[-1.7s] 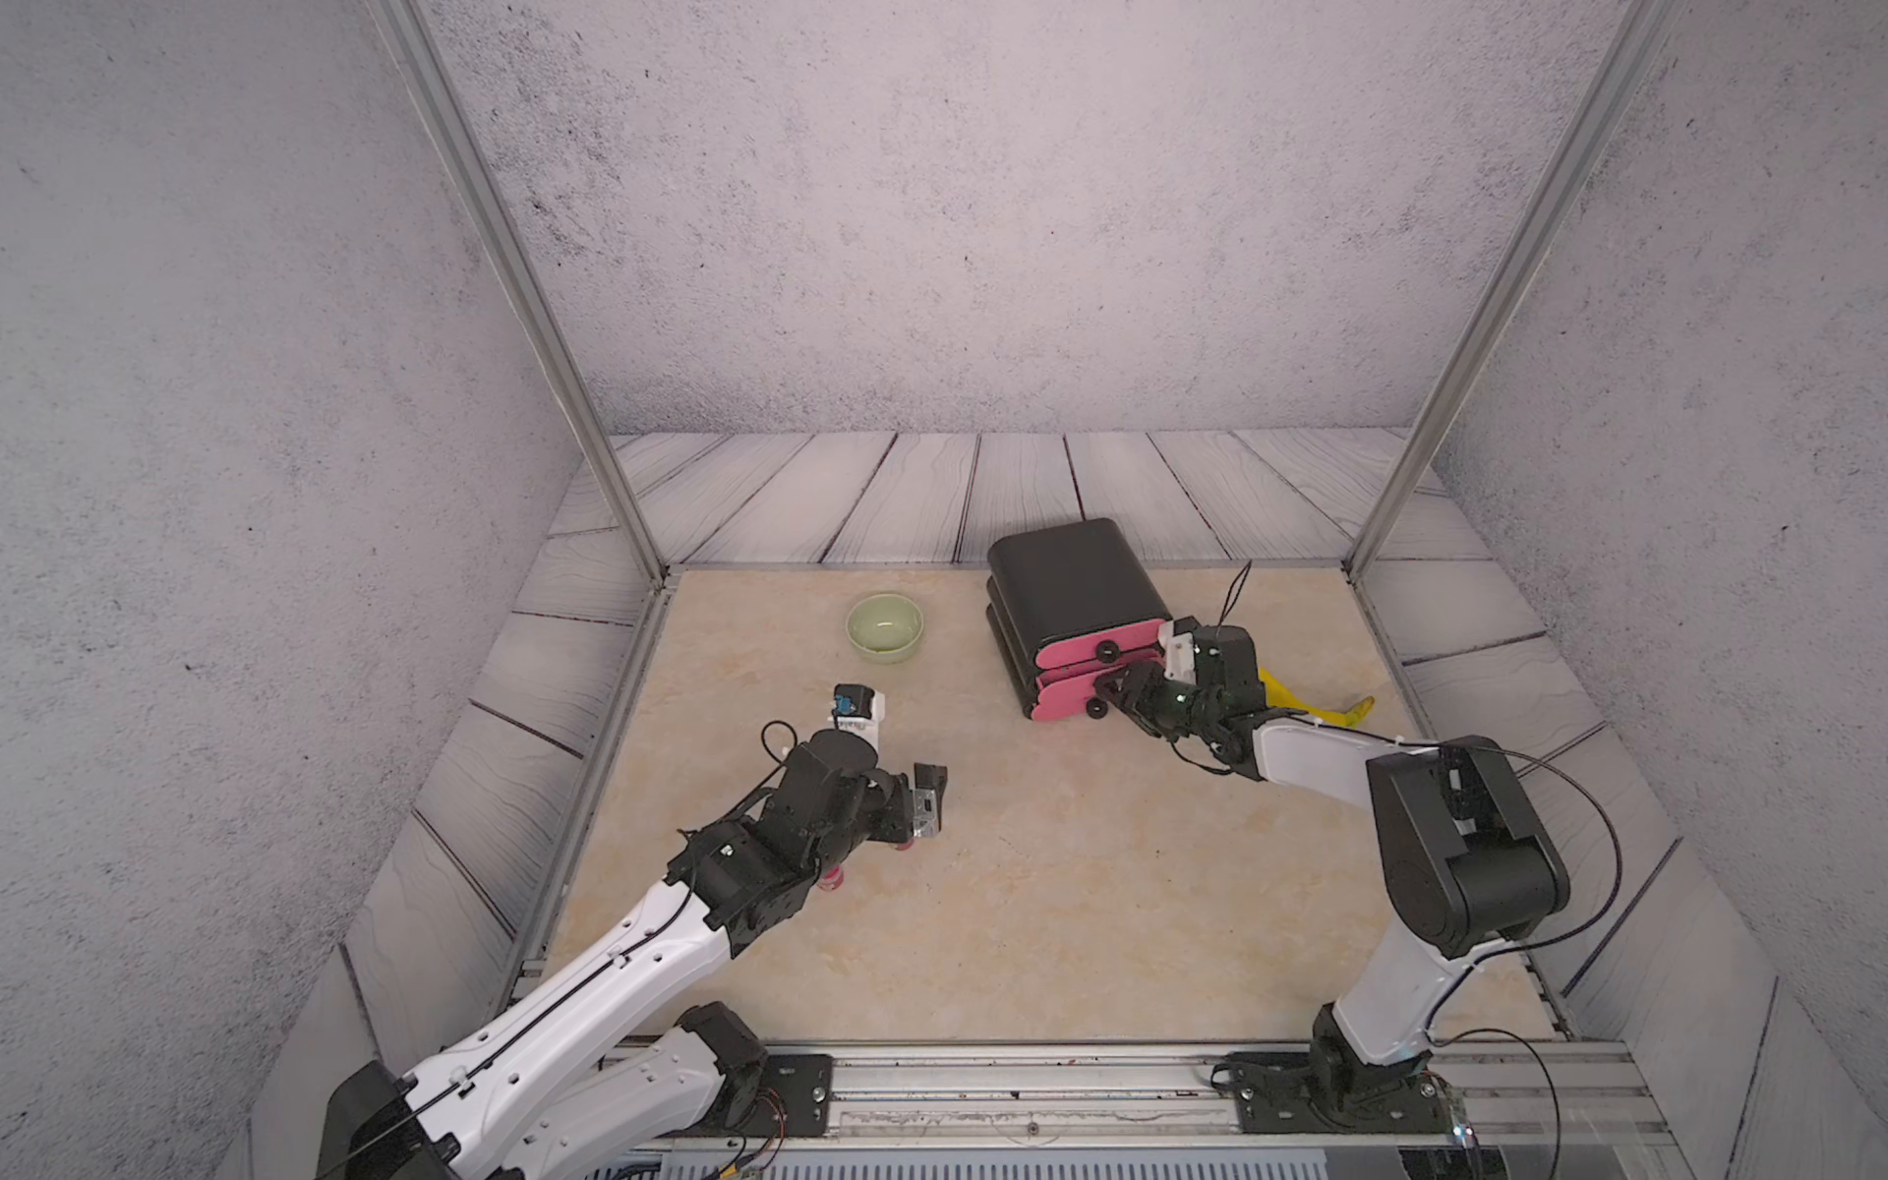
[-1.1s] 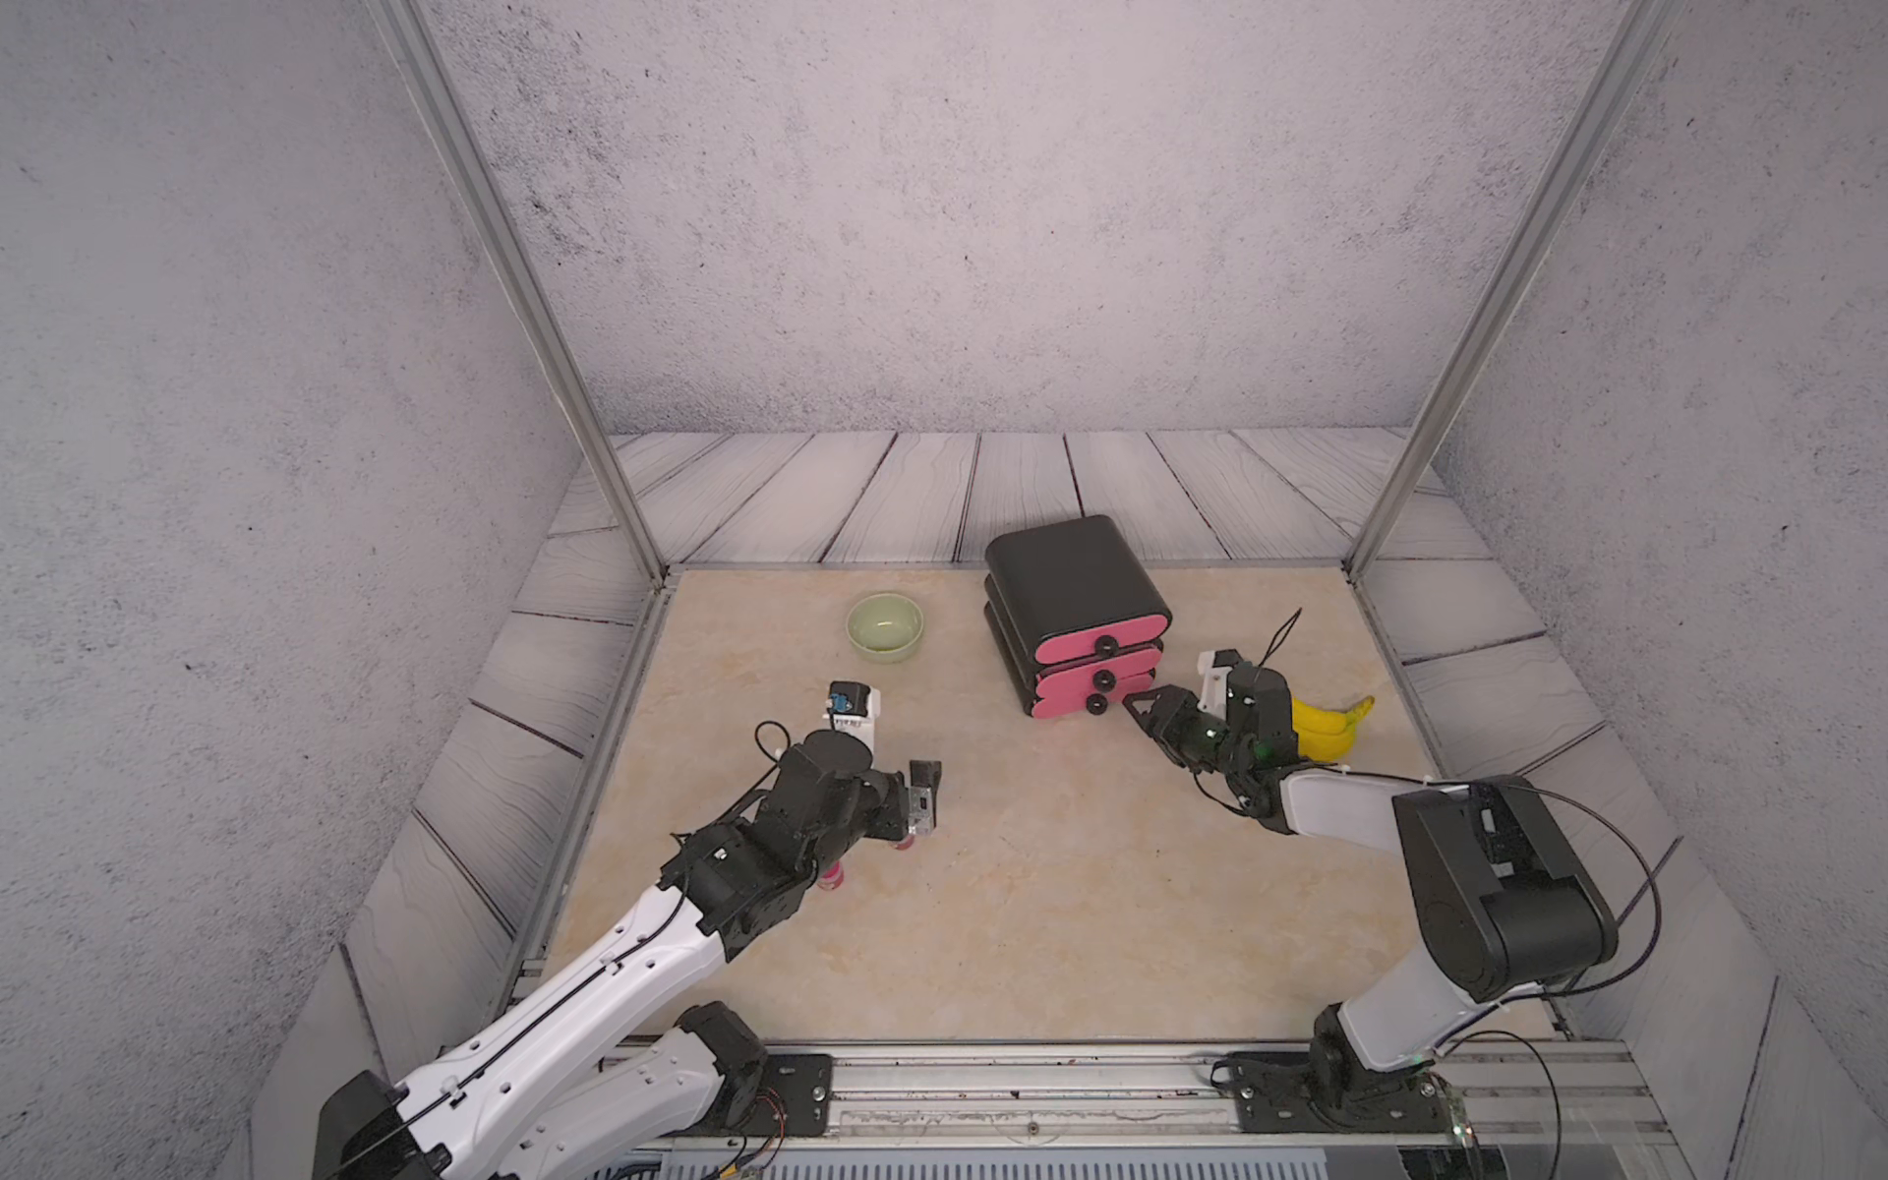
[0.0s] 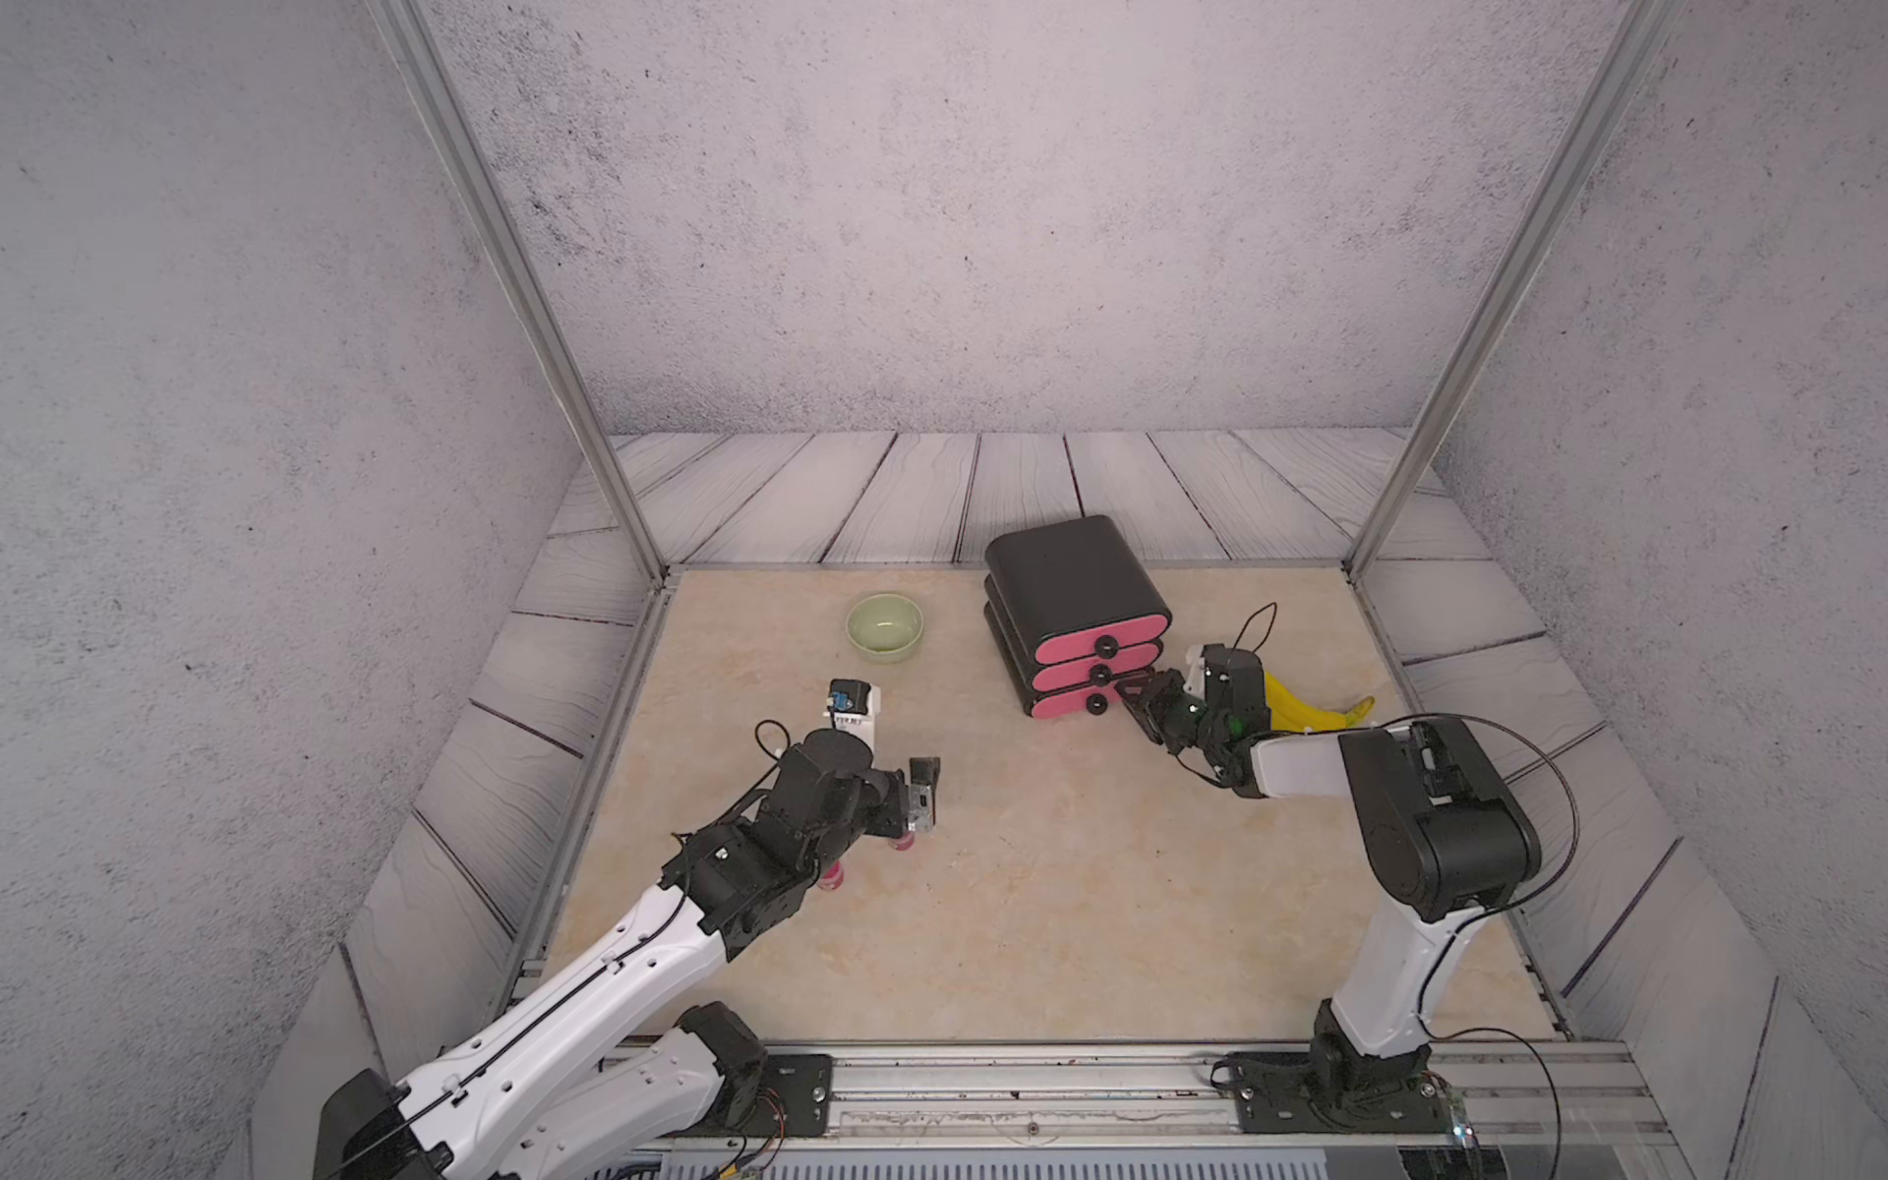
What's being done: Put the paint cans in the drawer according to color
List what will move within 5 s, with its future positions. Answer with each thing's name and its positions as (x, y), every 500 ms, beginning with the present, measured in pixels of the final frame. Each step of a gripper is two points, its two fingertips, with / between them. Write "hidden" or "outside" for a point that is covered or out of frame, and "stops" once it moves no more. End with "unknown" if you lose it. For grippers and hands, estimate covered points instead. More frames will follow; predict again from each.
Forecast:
robot's left gripper: (858, 756)/(937, 763) (851, 759)/(931, 765) (849, 758)/(929, 764) (850, 759)/(929, 766) (849, 760)/(929, 768) (853, 759)/(932, 768) (869, 759)/(946, 766) (893, 789)/(965, 779) (861, 834)/(923, 814) stops
robot's right gripper: (1117, 685)/(1124, 699) (1118, 704)/(1129, 726) (1102, 690)/(1111, 712) (1089, 689)/(1096, 708) (1093, 696)/(1099, 711) (1120, 751)/(1127, 767) (1147, 760)/(1165, 788) (1241, 790)/(1281, 807) (1200, 810)/(1244, 829) (1189, 804)/(1234, 820) (1183, 800)/(1225, 816)

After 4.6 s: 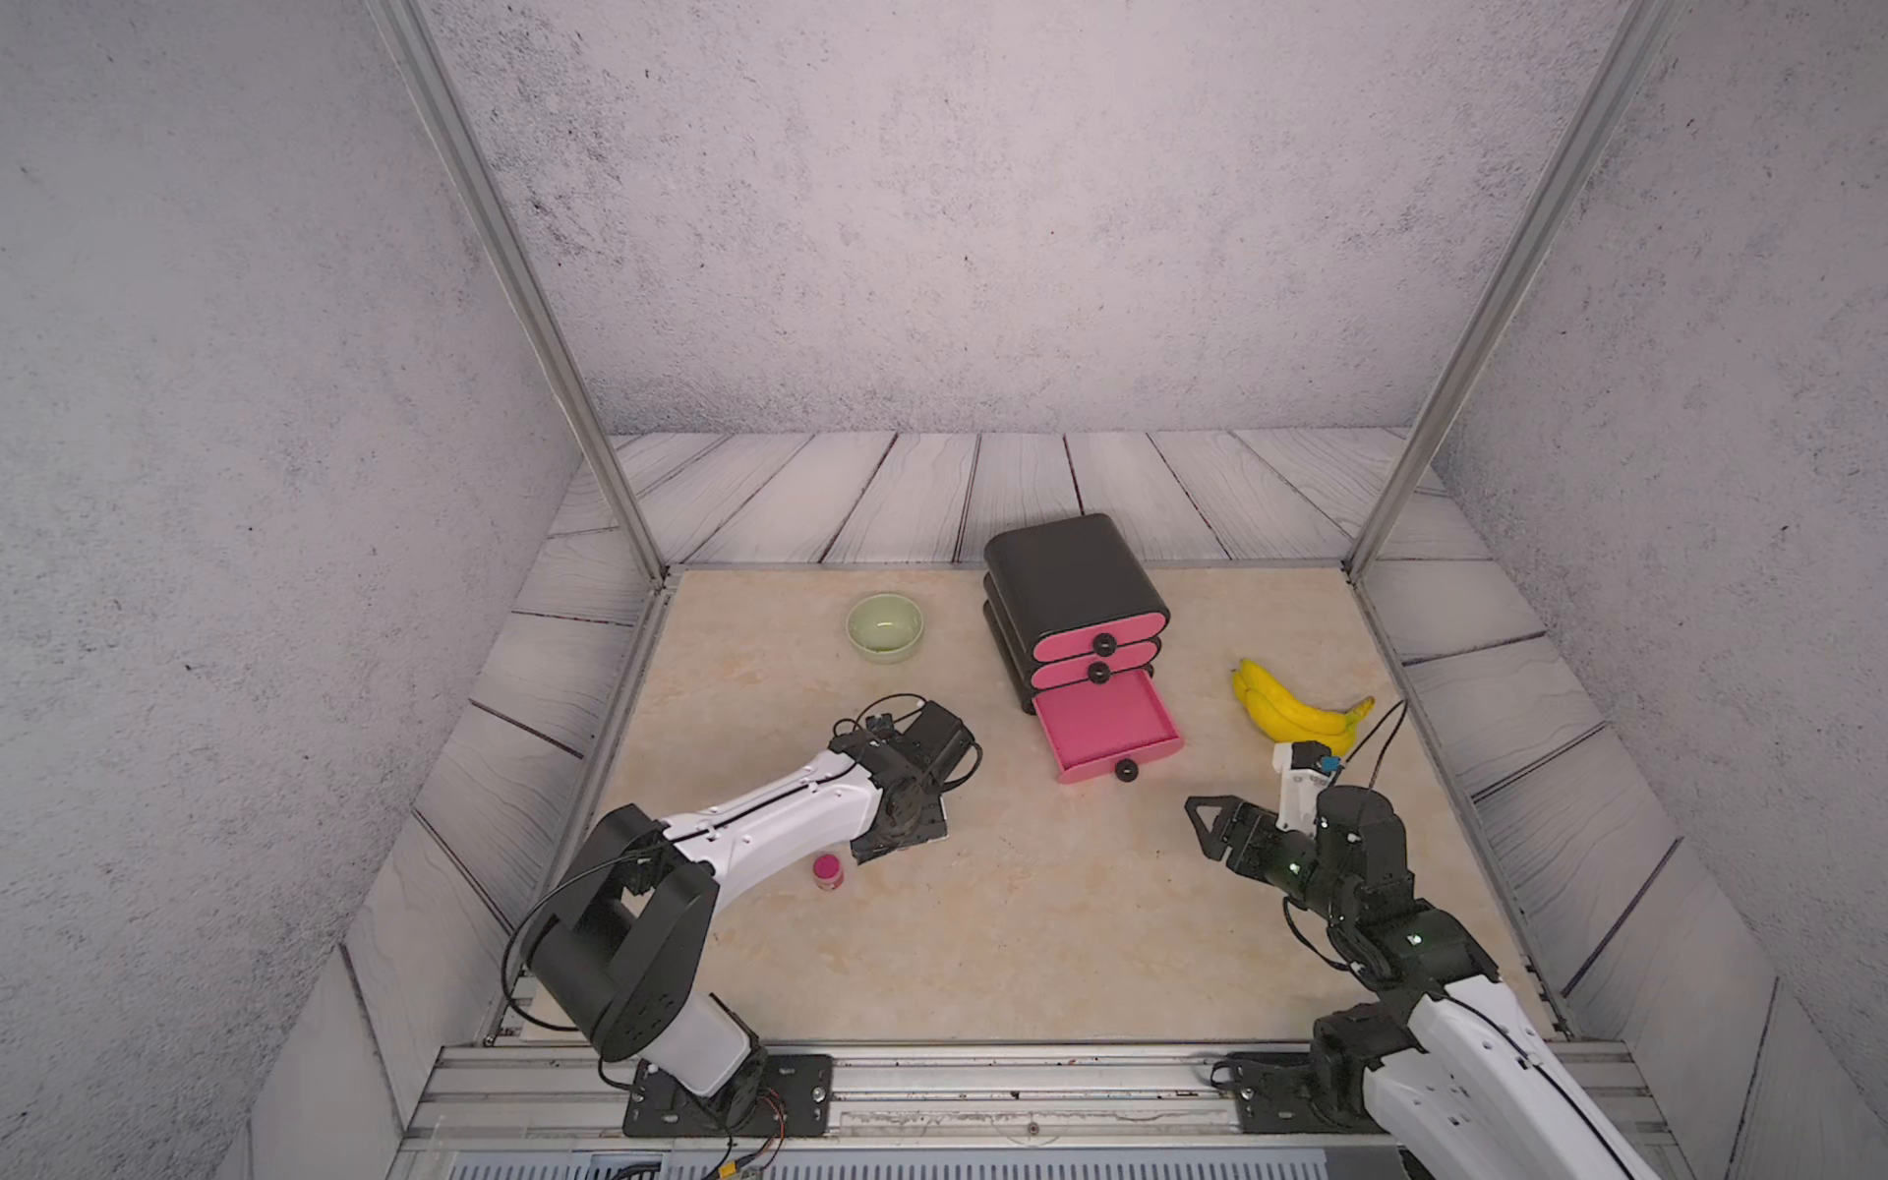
robot's left gripper: (876, 833)/(925, 822) (879, 833)/(921, 823) (892, 835)/(917, 829) (978, 761)/(1004, 756) (1111, 712)/(1137, 718) (1120, 714)/(1149, 725) (1109, 705)/(1149, 718) (847, 787)/(915, 780) (638, 756)/(733, 721) (573, 785)/(677, 746) (577, 787)/(683, 752)
robot's right gripper: (1187, 803)/(1231, 819) (1182, 800)/(1225, 816) (1182, 799)/(1225, 815) (1207, 796)/(1253, 810) (1253, 790)/(1307, 808) (1263, 788)/(1322, 804) (1258, 788)/(1315, 804) (1124, 804)/(1157, 815) (919, 882)/(941, 811) (839, 913)/(851, 838) (815, 897)/(824, 853)

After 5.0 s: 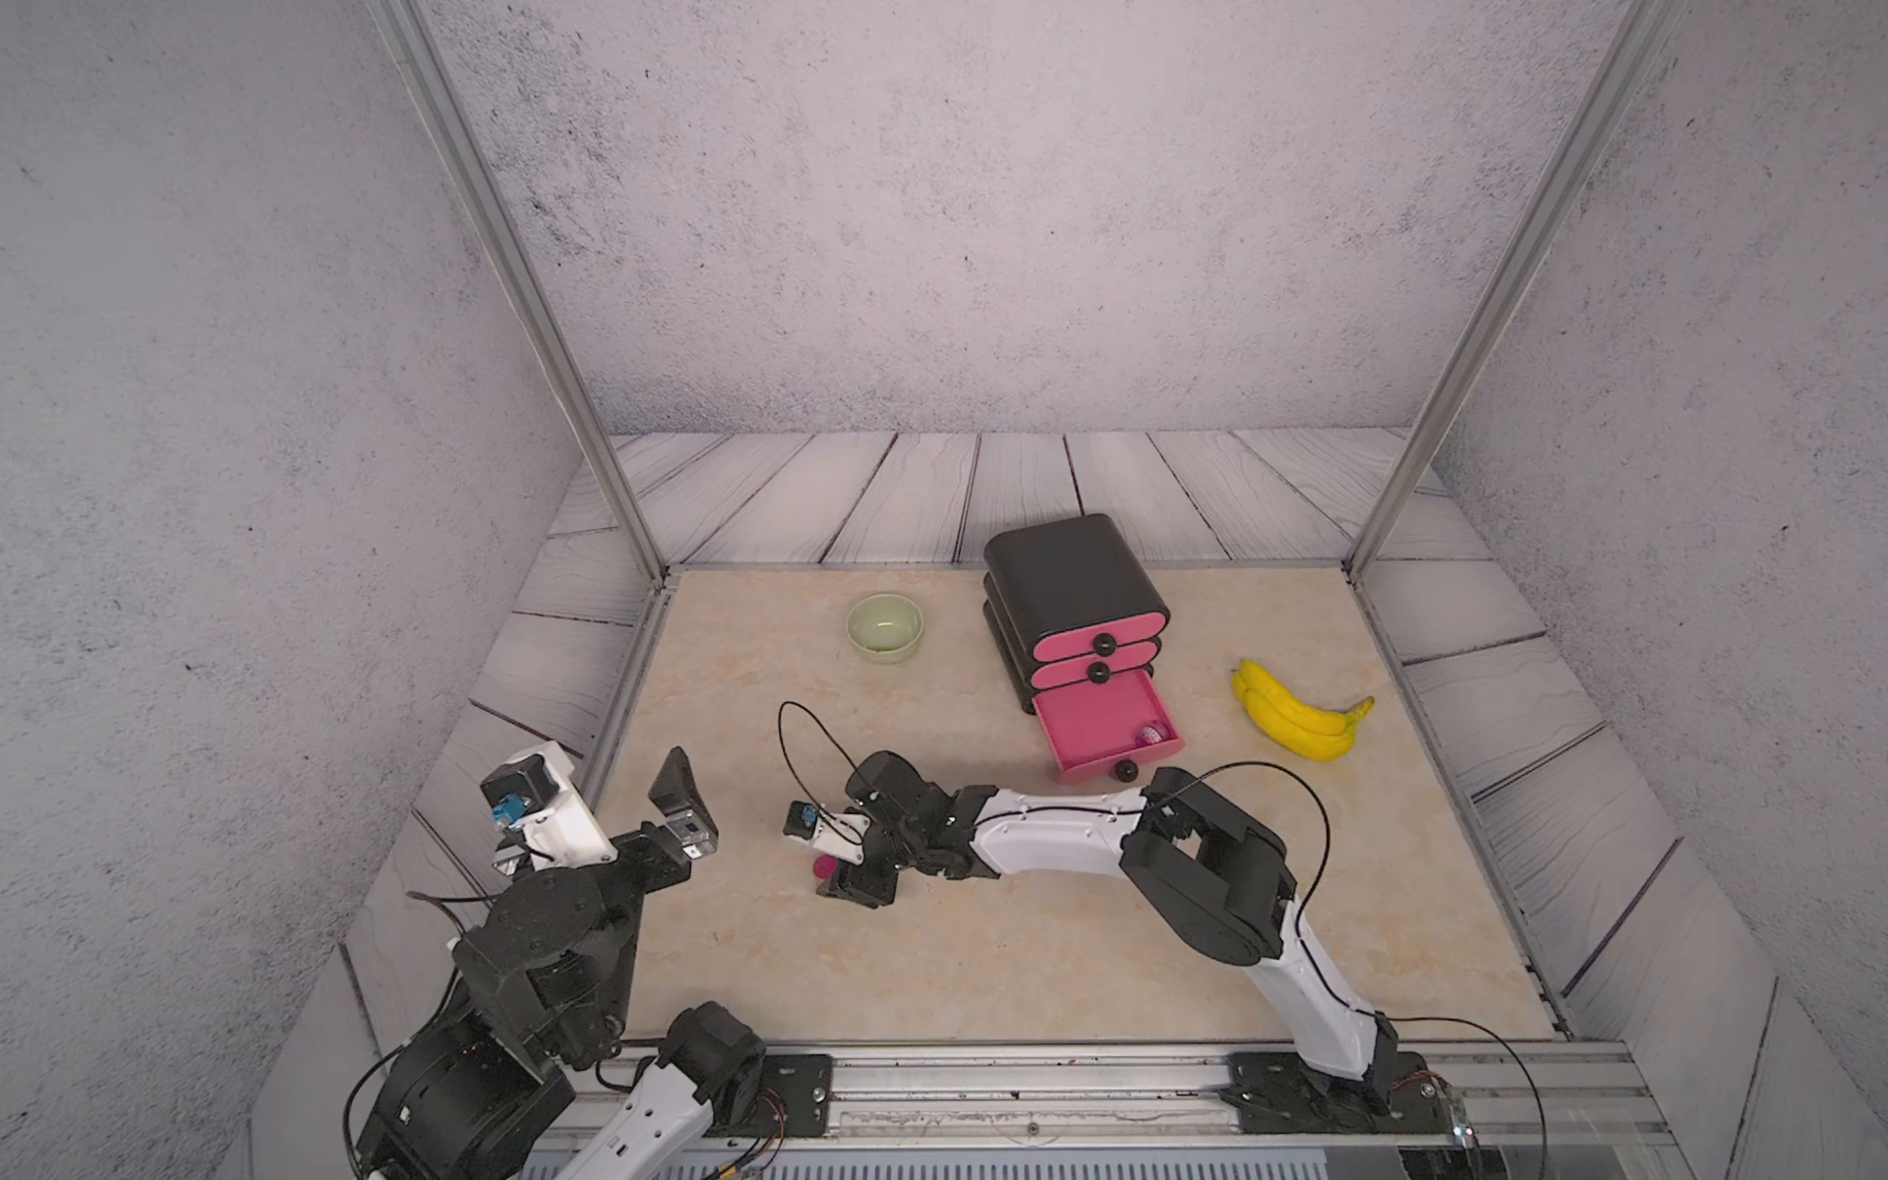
pink drawer with black knob: (1106, 726) (1106, 726) (1106, 726) (1106, 726) (1106, 726) (1106, 726) (1106, 726) (1106, 726) (1100, 711) (1089, 687) (1091, 687)
pink paint can: (829, 870) (829, 876) (1015, 808) hidden hidden (1094, 740) (1094, 740) (1094, 740) (1086, 717) hidden hidden
robot's left gripper: (577, 787)/(683, 752) (579, 784)/(685, 752) (660, 762)/(756, 738) (746, 758)/(830, 737) (743, 778)/(825, 755) (779, 773)/(858, 753) (814, 772)/(888, 753) (804, 776)/(879, 756) stops
robot's right gripper: (815, 897)/(824, 853) (821, 899)/(827, 871) (998, 816)/(1016, 795) (1108, 734)/(1132, 726) (1071, 726)/(1108, 717) (1154, 748)/(1197, 750) (1123, 800)/(1148, 815) (1113, 777)/(1132, 789) (1109, 752)/(1123, 761) (1092, 694)/(1109, 707) (1126, 733)/(1136, 743)

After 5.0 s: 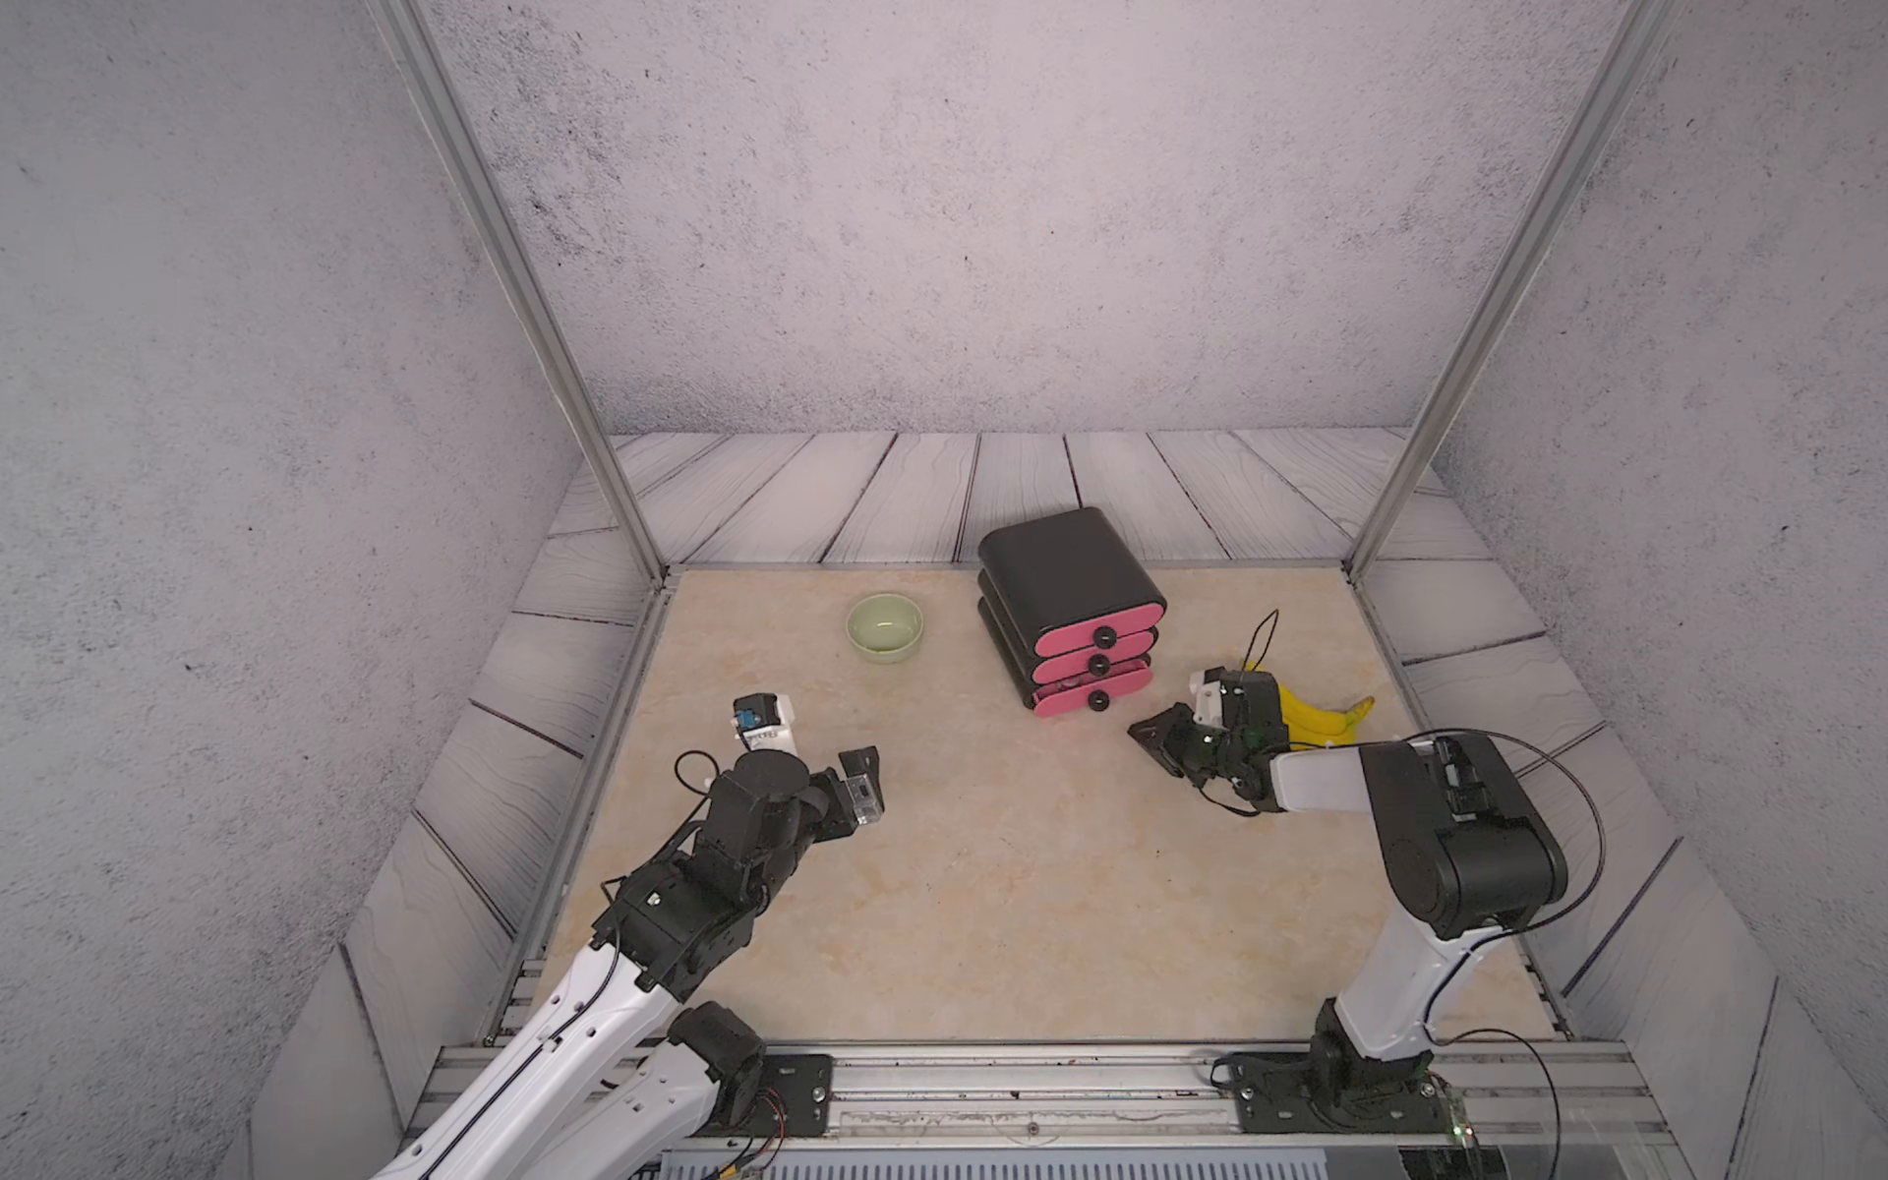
robot's left gripper: (797, 771)/(875, 752) (798, 769)/(877, 753) (797, 768)/(876, 753) (786, 773)/(866, 758) (796, 784)/(874, 772) (773, 736)/(855, 739) (705, 743)/(777, 734) (722, 725)/(794, 720) stops
robot's right gripper: (1127, 730)/(1134, 737) (1117, 704)/(1117, 705) (1102, 675)/(1104, 679) (1184, 682)/(1224, 700) (1281, 756)/(1361, 786) (1248, 716)/(1325, 729) (1250, 708)/(1327, 721) (1259, 740)/(1338, 757) (1264, 724)/(1343, 741) (1248, 702)/(1325, 714) (1253, 732)/(1331, 746)

